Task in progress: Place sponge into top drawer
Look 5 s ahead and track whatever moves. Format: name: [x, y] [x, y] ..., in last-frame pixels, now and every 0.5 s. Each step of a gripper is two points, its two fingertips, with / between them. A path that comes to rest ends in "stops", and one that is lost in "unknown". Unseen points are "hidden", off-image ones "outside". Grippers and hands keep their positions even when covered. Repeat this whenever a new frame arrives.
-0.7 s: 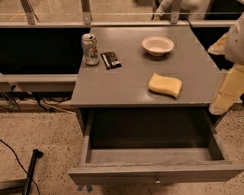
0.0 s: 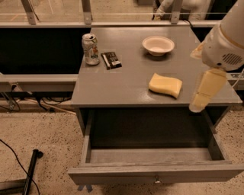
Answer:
yellow sponge: [165, 85] [165, 85] [165, 85] [165, 85] [165, 85] [165, 86] [166, 88] [166, 90] [166, 112] [166, 136] [166, 147]
robot gripper: [195, 109]/[191, 55] [178, 98]/[179, 50] [168, 92]/[173, 51] [163, 91]/[170, 57] [162, 94]/[168, 69] [162, 95]/[166, 79] [162, 98]/[165, 79] [162, 100]/[165, 80] [162, 123]/[164, 101] [163, 149]/[163, 125] [164, 159]/[163, 135]

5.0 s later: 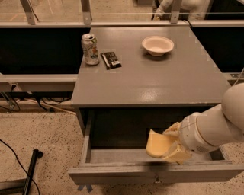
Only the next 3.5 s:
yellow sponge: [166, 147] [164, 148] [161, 150] [160, 145] [159, 144] [159, 144] [157, 149] [156, 155]
robot gripper: [164, 159]/[163, 135] [161, 160]/[160, 137] [157, 160]/[157, 139] [156, 155]/[158, 136] [155, 153]/[158, 136] [154, 153]/[159, 136] [154, 158]/[162, 129] [154, 163]/[165, 124]

